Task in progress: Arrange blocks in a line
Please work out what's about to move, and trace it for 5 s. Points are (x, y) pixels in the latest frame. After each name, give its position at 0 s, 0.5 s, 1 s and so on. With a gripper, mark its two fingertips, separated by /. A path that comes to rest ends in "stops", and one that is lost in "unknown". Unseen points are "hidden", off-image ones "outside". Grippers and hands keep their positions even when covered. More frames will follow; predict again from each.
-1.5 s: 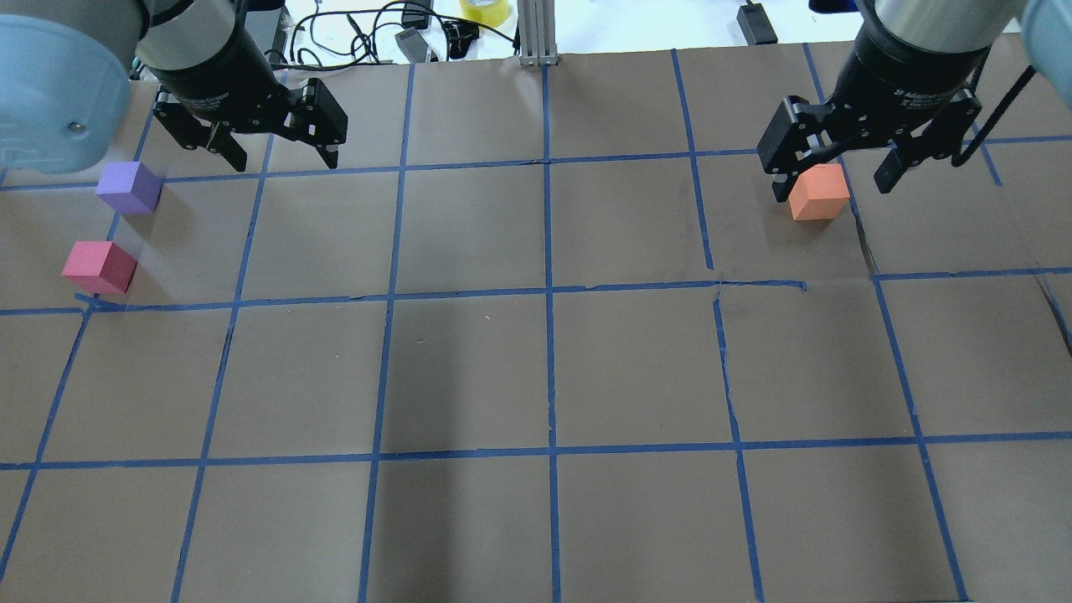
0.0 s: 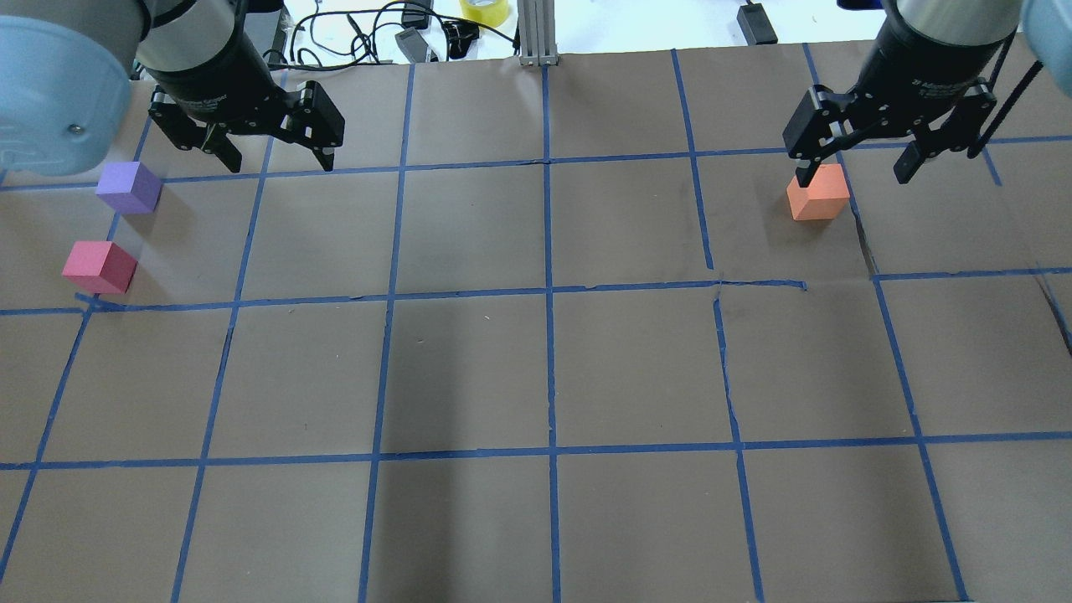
orange block: (817, 193) (817, 193) (817, 193) (817, 193) (817, 193) (817, 193) (812, 183) (800, 165) (664, 182) (537, 201) (519, 210)
robot's right gripper: (804, 179)/(895, 176) (826, 174)/(913, 171) (835, 151)/(910, 142) (828, 149)/(893, 140) (813, 163)/(872, 156) (798, 181)/(854, 176) (802, 183)/(843, 180) (746, 148)/(784, 146) (597, 168)/(633, 166) (511, 198)/(546, 195) (488, 210)/(524, 207)

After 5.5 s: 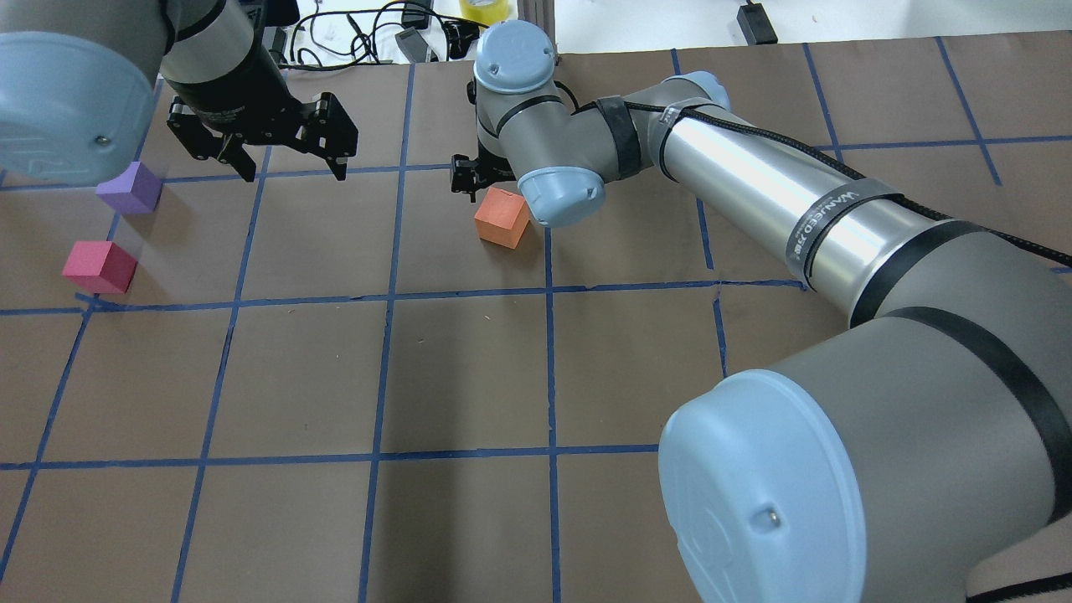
orange block: (501, 218) (501, 218) (501, 218) (501, 218) (501, 218) (500, 219) (500, 220) (499, 221) (434, 187) (275, 173) (177, 193)
robot's left gripper: (257, 176)/(340, 173) (254, 168)/(337, 165) (282, 164)/(358, 165) (386, 178)/(448, 183) (460, 198)/(517, 209) (479, 204)/(532, 218) (481, 209)/(531, 226) (485, 217)/(517, 228) (427, 183)/(460, 191) (265, 174)/(300, 171) (142, 203)/(177, 196)
robot's right gripper: (480, 195)/(537, 191) (515, 194)/(579, 187) (544, 191)/(617, 184) (569, 197)/(645, 189) (650, 166)/(734, 154) (747, 142)/(835, 129) (761, 132)/(851, 119) (756, 165)/(848, 156) (757, 193)/(849, 184) stops

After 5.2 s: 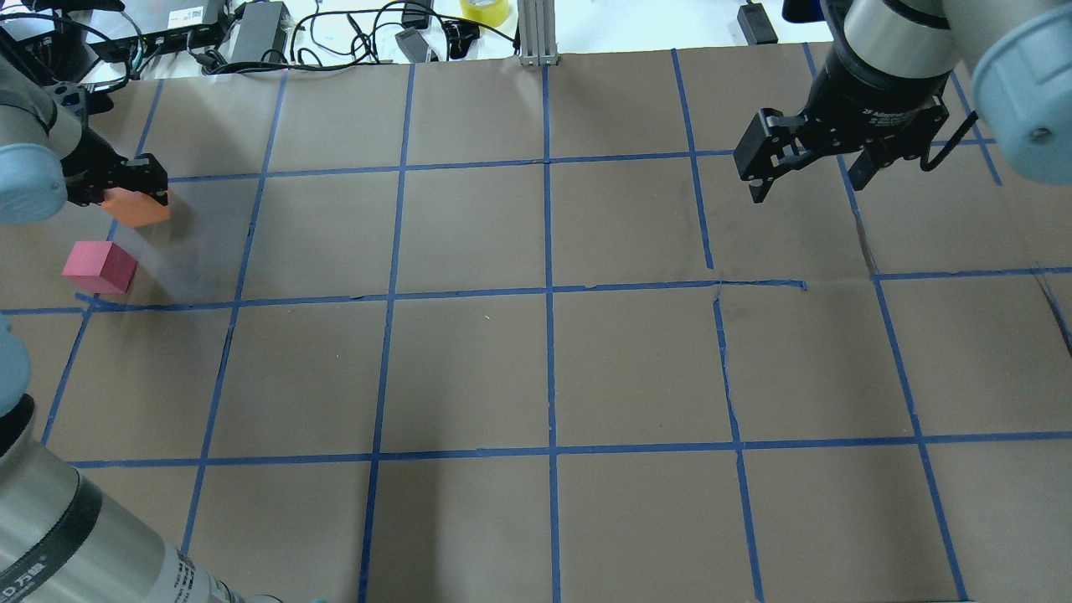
orange block: (136, 203) (97, 201) (94, 203) (97, 209) (108, 217) (118, 223) (125, 228) (123, 226) (119, 228) stops
robot's left gripper: (114, 204)/(149, 198) (90, 204)/(124, 199) (87, 207)/(121, 201) (91, 214)/(125, 208) (104, 225)/(137, 219) (115, 233)/(147, 228) (116, 232)/(148, 229) (111, 230)/(142, 230) stops

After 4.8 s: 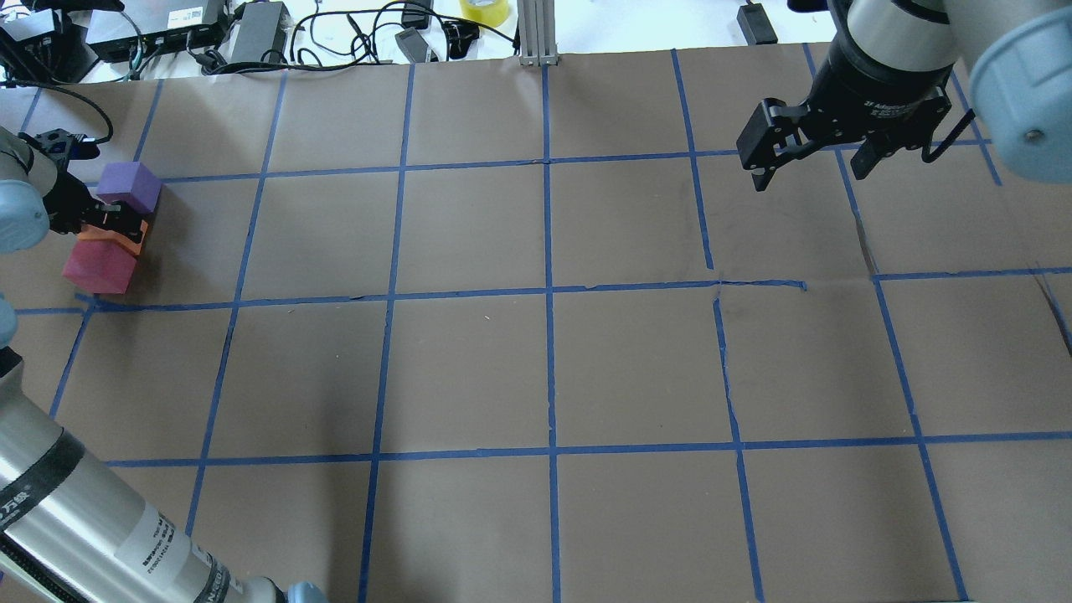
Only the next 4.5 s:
robot's left gripper: (107, 238)/(139, 237) (108, 238)/(144, 237) (81, 220)/(134, 219) (31, 192)/(92, 191) outside/(42, 201) outside/(51, 239) (61, 205)/(146, 177) (229, 186)/(310, 156) (268, 186)/(351, 160) (284, 178)/(369, 170)

